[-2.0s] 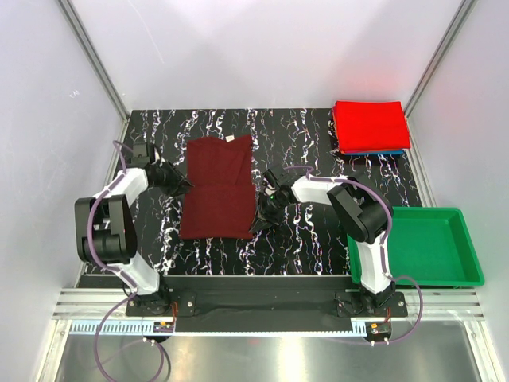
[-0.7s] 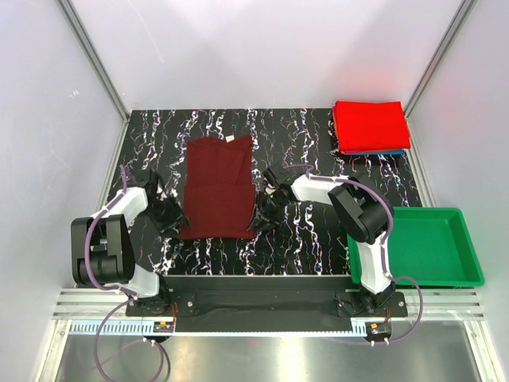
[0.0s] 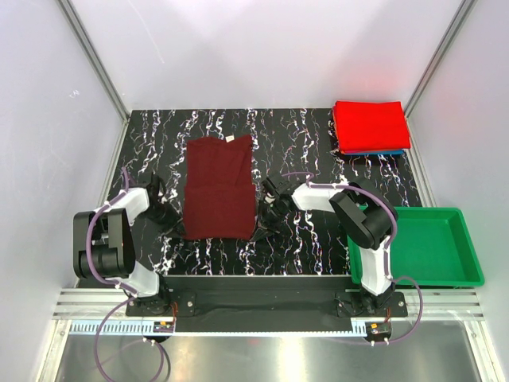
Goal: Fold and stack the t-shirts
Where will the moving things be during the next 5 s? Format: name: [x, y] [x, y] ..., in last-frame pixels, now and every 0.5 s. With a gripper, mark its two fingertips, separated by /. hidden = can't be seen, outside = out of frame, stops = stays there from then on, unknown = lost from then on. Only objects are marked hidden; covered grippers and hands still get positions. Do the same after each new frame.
dark red t-shirt: [219, 188] [219, 188] [218, 180] [217, 172] [216, 163] [216, 158] [213, 149] stops
left gripper: [177, 238]/[185, 232] [183, 237]/[185, 235] [179, 218]/[182, 215] [176, 198]/[178, 195] [176, 159]/[178, 156] [183, 135]/[185, 133] [189, 124]/[191, 121] [190, 133]/[195, 129] [192, 139]/[198, 135] [186, 145]/[192, 140] [180, 144]/[186, 138]
right gripper: [249, 240]/[257, 240] [247, 238]/[251, 240] [249, 217]/[252, 219] [251, 196]/[254, 198] [249, 159]/[251, 161] [248, 138]/[251, 141] [245, 134]/[247, 137] [251, 143]/[255, 150] [255, 146]/[259, 155] [257, 147]/[262, 155] [253, 152]/[259, 160]

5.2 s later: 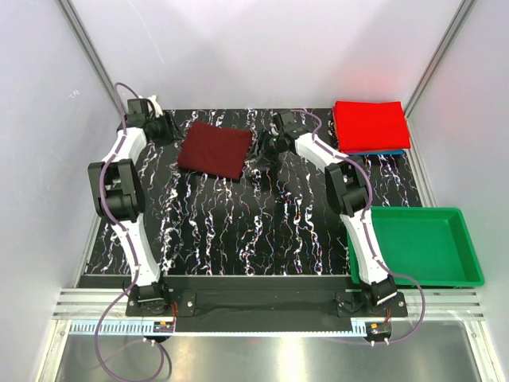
dark red t-shirt: [215, 150] [214, 151] [213, 153] [216, 159] [227, 173] [236, 185] [236, 185] [238, 181] stops
left gripper: [177, 143]/[184, 138] [178, 159]/[187, 155] [179, 165]/[188, 162] [184, 169]/[193, 165] [201, 169]/[209, 165] [215, 168]/[223, 164] [219, 161]/[224, 157] [213, 156]/[218, 153] [207, 154]/[213, 151] [202, 159]/[208, 155] [202, 165]/[208, 161]
right gripper: [251, 154]/[257, 162] [254, 157]/[261, 165] [245, 164]/[256, 170] [235, 174]/[247, 178] [247, 189]/[260, 193] [258, 197]/[270, 200] [261, 172]/[267, 174] [261, 167]/[266, 169] [260, 157]/[264, 159] [259, 154]/[266, 158] [258, 162]/[269, 169]

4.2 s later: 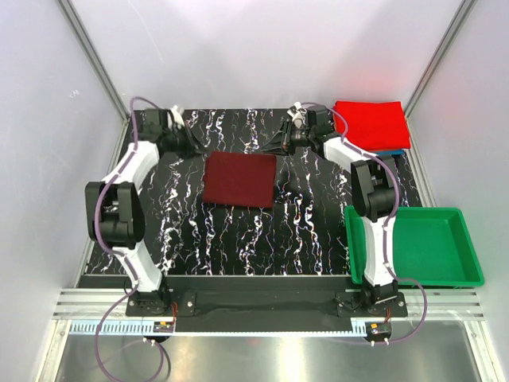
dark red t-shirt: [239, 180] [238, 180] [236, 181] [235, 181] [235, 181] [238, 179] [251, 171] [265, 162] [276, 156] stops
left gripper: [202, 155]/[208, 151] [202, 161]/[208, 158] [201, 168]/[208, 164] [200, 180]/[207, 176] [200, 183]/[207, 180] [205, 179]/[209, 177] [217, 170]/[220, 168] [215, 164]/[220, 160] [216, 159]/[223, 153] [227, 160]/[234, 155] [227, 164]/[234, 161]
right gripper: [260, 150]/[264, 153] [259, 158]/[267, 163] [257, 165]/[270, 174] [255, 172]/[271, 181] [256, 177]/[271, 183] [260, 179]/[270, 182] [275, 170]/[284, 174] [283, 159]/[298, 164] [291, 151]/[309, 156] [294, 153]/[310, 158] [299, 152]/[309, 155]

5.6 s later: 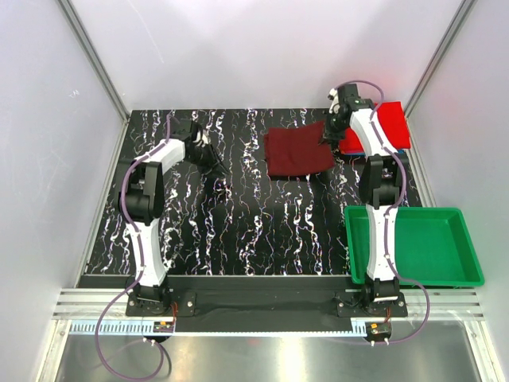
dark red t-shirt: [298, 150] [328, 135] [349, 130] [370, 131] stops
left gripper: [222, 176]/[228, 173] [224, 174]/[230, 171] [226, 179]/[232, 176] [227, 181]/[234, 178] [228, 178]/[235, 174] [236, 165]/[243, 162] [235, 174]/[242, 171] [235, 175]/[242, 172] [235, 175]/[242, 172] [234, 180]/[241, 178] [234, 184]/[240, 181]
right gripper: [321, 142]/[325, 143] [340, 121]/[344, 122] [361, 117]/[365, 119] [390, 125]/[394, 128] [394, 113]/[405, 121] [349, 98]/[360, 104] [345, 115]/[356, 120] [341, 114]/[351, 119] [338, 114]/[348, 118] [335, 115]/[345, 119] [331, 117]/[341, 120]

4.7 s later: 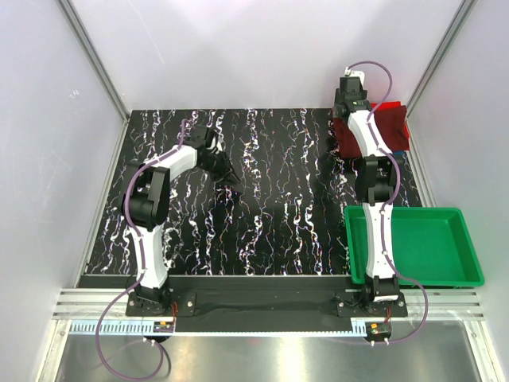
left gripper: [234, 184]/[240, 181] [234, 184]/[240, 181] [234, 184]/[240, 181] [234, 184]/[240, 181] [234, 184]/[241, 181] [235, 181]/[242, 178] [237, 177]/[243, 175] [236, 178]/[242, 175] [236, 178]/[242, 174] stops
right gripper: [333, 116]/[344, 119] [329, 117]/[340, 120] [331, 119]/[339, 121] [333, 121]/[338, 123] [332, 118]/[335, 119] [333, 114]/[337, 116] [352, 111]/[357, 115] [379, 118]/[384, 122] [385, 119]/[390, 123] [394, 119]/[399, 123] [401, 124]/[406, 128]

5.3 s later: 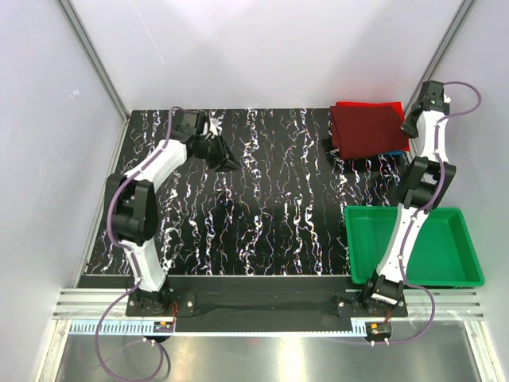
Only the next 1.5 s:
left gripper: [235, 170]/[241, 166] [224, 155]/[231, 150] [215, 146]/[224, 139] [209, 152]/[219, 144]
right gripper: [401, 128]/[406, 133] [369, 108]/[387, 123] [349, 123]/[377, 141] [351, 128]/[377, 146]

